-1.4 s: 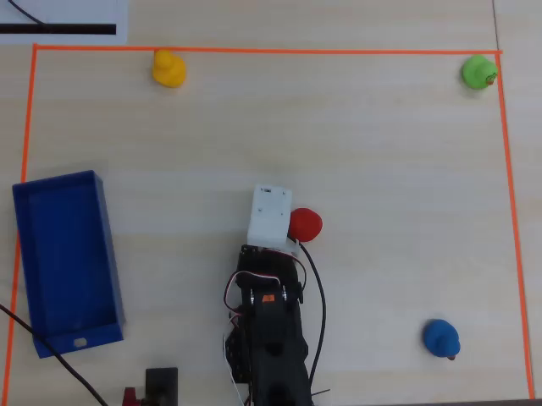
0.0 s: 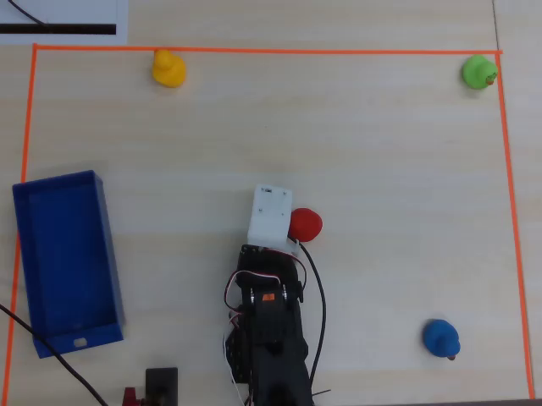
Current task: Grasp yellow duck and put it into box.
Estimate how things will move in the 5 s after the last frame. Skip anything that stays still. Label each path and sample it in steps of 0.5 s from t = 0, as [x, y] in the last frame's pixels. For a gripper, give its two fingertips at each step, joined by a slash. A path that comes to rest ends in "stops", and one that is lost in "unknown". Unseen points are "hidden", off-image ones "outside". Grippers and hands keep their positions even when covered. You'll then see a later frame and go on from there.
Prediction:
yellow rubber duck: [169, 68] [169, 68] [169, 68] [169, 68] [169, 68] hidden [130, 117] hidden hidden [64, 295] [64, 295]
gripper: [263, 252]/[263, 252] [250, 142]/[236, 141] [194, 81]/[156, 92] [179, 53]/[144, 61] [179, 51]/[146, 59] [177, 49]/[165, 52] [166, 31]/[161, 30] [100, 253]/[95, 253] [58, 259]/[51, 259] [79, 217]/[24, 214] [236, 193]/[236, 193]

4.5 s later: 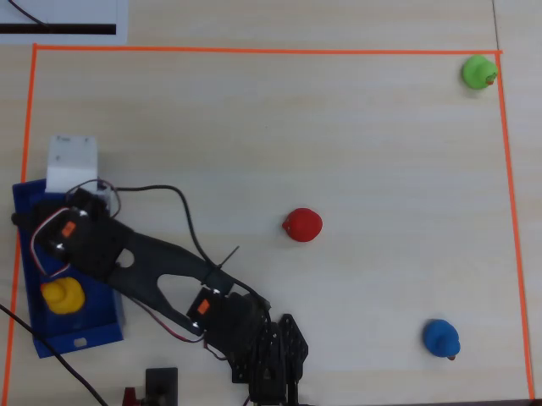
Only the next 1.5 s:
gripper: [79, 217]/[24, 214] [236, 193]/[236, 193] [261, 251]/[261, 251] [262, 251]/[262, 251]

